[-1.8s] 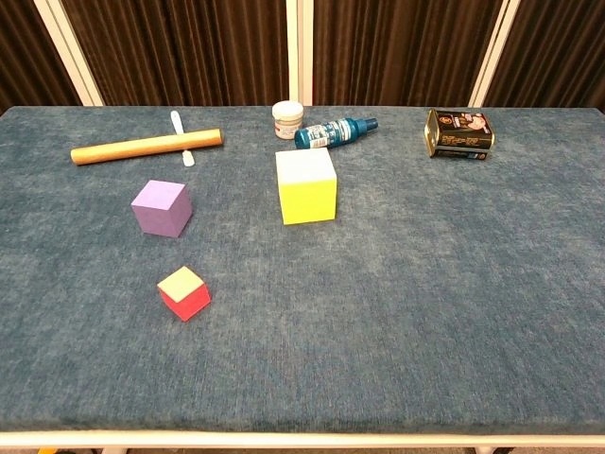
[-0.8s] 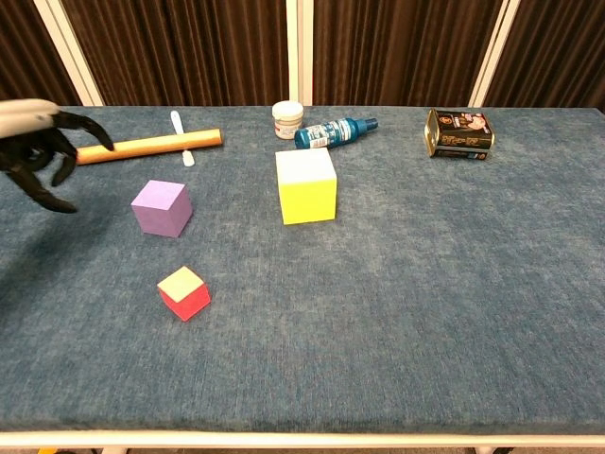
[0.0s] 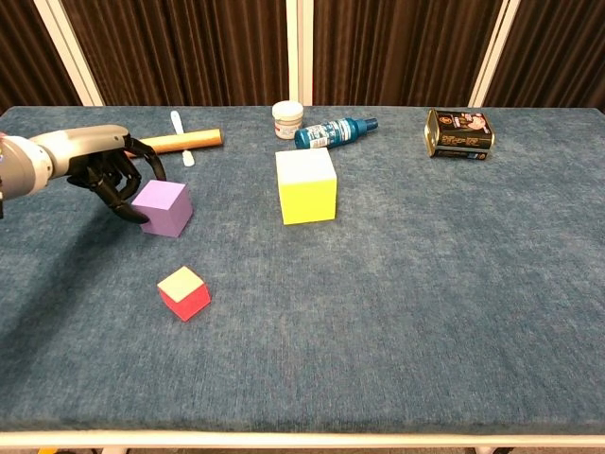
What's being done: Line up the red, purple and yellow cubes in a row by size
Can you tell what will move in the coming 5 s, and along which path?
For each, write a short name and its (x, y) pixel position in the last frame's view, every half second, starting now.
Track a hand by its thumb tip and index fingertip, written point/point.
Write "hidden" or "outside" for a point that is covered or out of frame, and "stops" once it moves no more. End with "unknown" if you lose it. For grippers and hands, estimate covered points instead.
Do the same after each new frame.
purple cube: (163, 208) (189, 185) (233, 187) (254, 192) (263, 194) (269, 195) stops
small red cube: (184, 293) (184, 293) (184, 293) (184, 293) (184, 293) (184, 293) (184, 293) (184, 293) (184, 293) (187, 292) (186, 251)
black and silver robot hand: (146, 219)/(163, 181) (176, 197)/(179, 160) (222, 200)/(222, 163) (244, 204)/(242, 168) (254, 205)/(251, 170) (256, 203)/(257, 162) (231, 196)/(245, 134) (186, 218)/(218, 164) (166, 297)/(212, 249) (175, 307)/(205, 275) (177, 263)/(197, 233)

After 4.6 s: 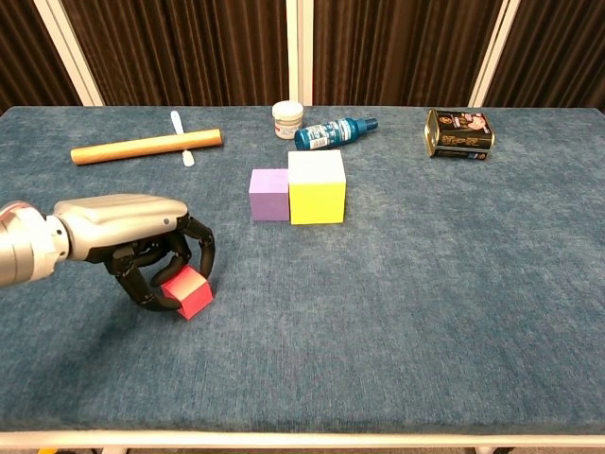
small red cube: (187, 291) (186, 241) (196, 186) (215, 191) (223, 193) (229, 195) (234, 198) (235, 200) (235, 200) (242, 200) (248, 200)
black and silver robot hand: (179, 305)/(203, 277) (177, 253)/(196, 222) (195, 193)/(199, 168) (217, 197)/(220, 174) (227, 199)/(229, 176) (234, 200)/(235, 177) (238, 201)/(243, 173) (210, 192)/(227, 140) (205, 195)/(224, 135) (219, 199)/(238, 140) (230, 200)/(247, 140)

